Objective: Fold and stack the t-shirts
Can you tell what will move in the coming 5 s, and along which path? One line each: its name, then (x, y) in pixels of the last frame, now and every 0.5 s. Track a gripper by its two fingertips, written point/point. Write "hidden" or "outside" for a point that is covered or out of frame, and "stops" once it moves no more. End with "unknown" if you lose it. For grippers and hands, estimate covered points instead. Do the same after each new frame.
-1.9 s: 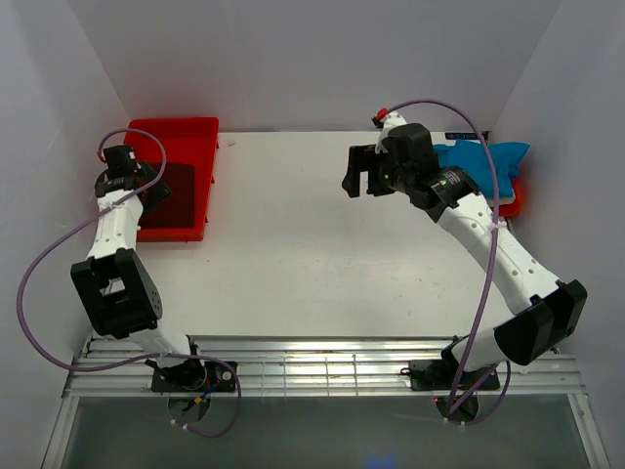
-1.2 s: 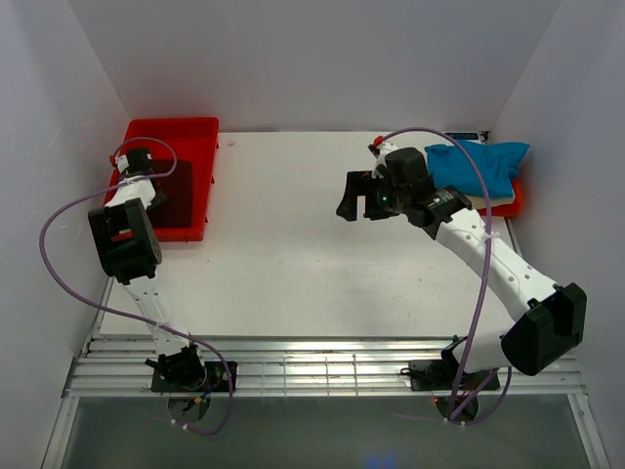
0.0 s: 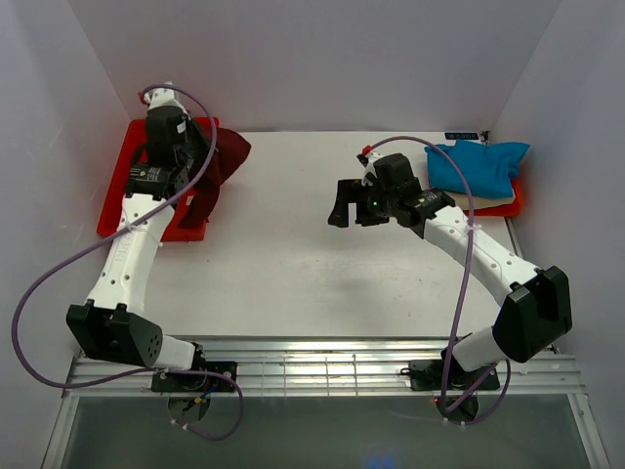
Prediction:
dark red t-shirt: (209, 171) (312, 238) (320, 243) (311, 243) (302, 241) (302, 241) (302, 242) (307, 231) (309, 206) (339, 258) (355, 271)
robot's left gripper: (210, 141)/(210, 141) (322, 209)/(336, 208) (263, 191)/(283, 185) (233, 235)/(252, 227) (219, 241)/(238, 231) (213, 250)/(231, 240) (209, 252)/(228, 241) (208, 256)/(227, 244) (196, 253)/(214, 238) (208, 253)/(226, 240) (261, 227)/(276, 222)
robot's right gripper: (330, 219)/(356, 217) (340, 221)/(368, 219) (320, 244)/(346, 236) (280, 246)/(301, 233) (258, 238)/(277, 222) (254, 222)/(273, 206) (269, 235)/(280, 226) (278, 221)/(279, 221) (331, 118)/(333, 117) (388, 297)/(389, 296) (377, 272)/(396, 267)

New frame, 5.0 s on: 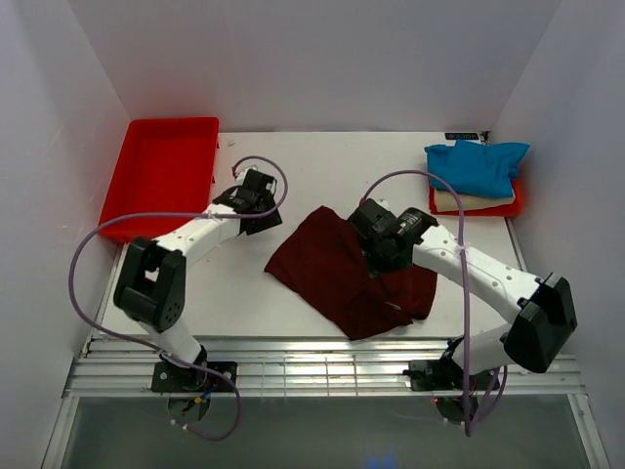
dark red t-shirt: (355, 271) (355, 271) (355, 271) (355, 271) (351, 261) (297, 216) (278, 209) (302, 254) (310, 274) stops
robot's left gripper: (261, 227)/(277, 221) (297, 185)/(312, 182) (306, 204)/(321, 199) (316, 212)/(323, 210) (305, 189)/(305, 189) (258, 119)/(258, 119) (302, 211)/(302, 211) (290, 276)/(295, 276) (284, 272)/(296, 276) (318, 292)/(330, 301) (310, 303)/(322, 313)
robot's right gripper: (377, 272)/(395, 267) (383, 233)/(396, 231) (396, 225)/(408, 224) (397, 233)/(404, 232) (392, 207)/(392, 207) (415, 128)/(415, 128) (390, 171)/(395, 171) (368, 179)/(374, 179) (367, 208)/(374, 208) (377, 242)/(388, 241) (380, 248)/(391, 248)

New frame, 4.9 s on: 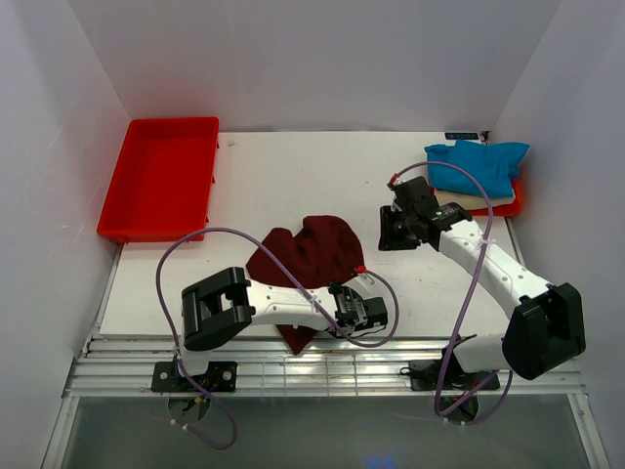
dark red t-shirt: (310, 274) (310, 274) (310, 274) (305, 270) (306, 268) (308, 267) (308, 268) (307, 267) (327, 207) (334, 216) (332, 244)
robot's left gripper: (310, 304)/(322, 315) (324, 301)/(337, 311) (329, 305)/(340, 314) (322, 306)/(322, 306) (269, 268)/(269, 268) (252, 271)/(252, 271) (251, 276)/(251, 276) (242, 271)/(242, 271) (226, 212)/(226, 212) (241, 256)/(241, 256) (267, 283)/(296, 282)
robot's right gripper: (380, 247)/(391, 246) (381, 249)/(392, 249) (384, 249)/(394, 249) (382, 247)/(393, 247) (338, 194)/(350, 192) (305, 214)/(320, 209) (301, 237)/(306, 233) (317, 234)/(318, 234) (401, 124)/(401, 124) (423, 213)/(424, 213) (405, 279)/(424, 278)

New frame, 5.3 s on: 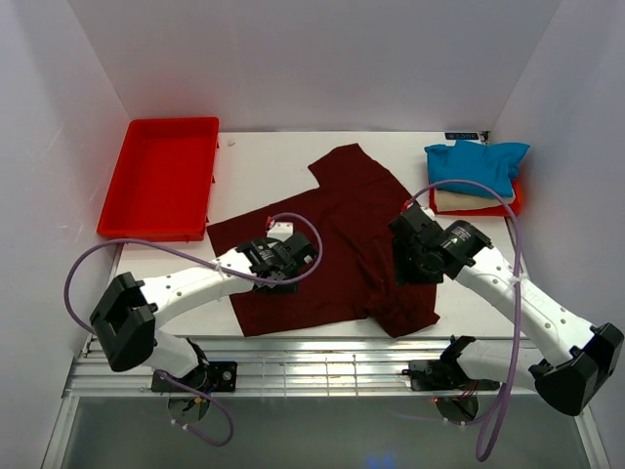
dark red t-shirt: (331, 250) (331, 250) (331, 250) (331, 250) (331, 250) (331, 250) (331, 250) (331, 252) (329, 258) stops
robot's left gripper: (269, 287)/(288, 287) (257, 299)/(273, 300) (249, 304)/(264, 304) (254, 294)/(268, 293) (255, 295)/(269, 293) (267, 289)/(267, 289) (263, 295)/(263, 295) (270, 320)/(270, 320) (248, 347)/(248, 347) (244, 355)/(244, 355) (240, 342)/(240, 342)
robot's right gripper: (400, 281)/(420, 280) (406, 303)/(424, 301) (406, 297)/(421, 296) (407, 295)/(420, 294) (410, 302)/(421, 301) (414, 304)/(415, 304) (422, 302)/(422, 302) (421, 320)/(421, 320) (418, 330)/(418, 330) (425, 326)/(425, 326) (428, 299)/(428, 299)

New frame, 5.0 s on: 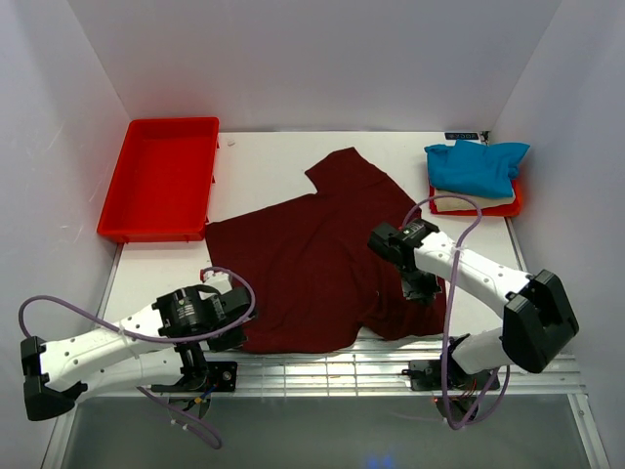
dark red t-shirt: (326, 262) (325, 257) (325, 253) (323, 248) stops
robot's left gripper: (240, 343)/(240, 343) (235, 333)/(235, 333) (229, 321)/(229, 321) (227, 319)/(227, 319) (227, 318)/(227, 318) (224, 316)/(224, 316) (197, 308)/(223, 286) (218, 269)/(247, 249) (241, 264)/(270, 251) (265, 273)/(265, 273) (265, 299)/(265, 299)
robot's right gripper: (429, 303)/(429, 303) (420, 264)/(420, 264) (416, 240)/(416, 240) (418, 221)/(418, 221) (415, 210)/(415, 210) (411, 203)/(411, 203) (403, 205)/(414, 200) (384, 153)/(398, 151) (381, 204)/(393, 202) (412, 228)/(412, 228) (410, 255)/(410, 255)

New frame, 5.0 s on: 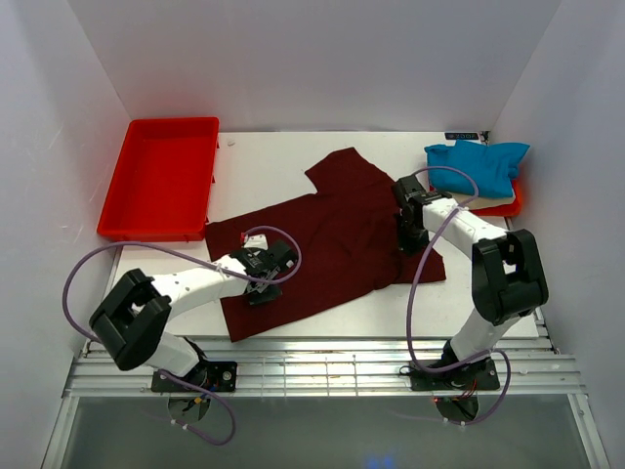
robot's left gripper: (265, 297)/(265, 297) (261, 302)/(261, 302) (242, 308)/(242, 308) (267, 244)/(267, 244) (300, 262)/(300, 262) (307, 272)/(307, 272) (302, 277)/(302, 277) (298, 278)/(298, 278) (297, 279)/(297, 279) (294, 283)/(294, 283) (293, 286)/(293, 286)
robot's right gripper: (410, 254)/(410, 254) (423, 272)/(423, 272) (434, 270)/(434, 270) (424, 218)/(425, 218) (373, 211)/(379, 210) (359, 226)/(365, 224) (360, 234)/(366, 232) (364, 233)/(364, 233) (360, 231)/(360, 231) (356, 234)/(357, 234) (360, 233)/(362, 232)

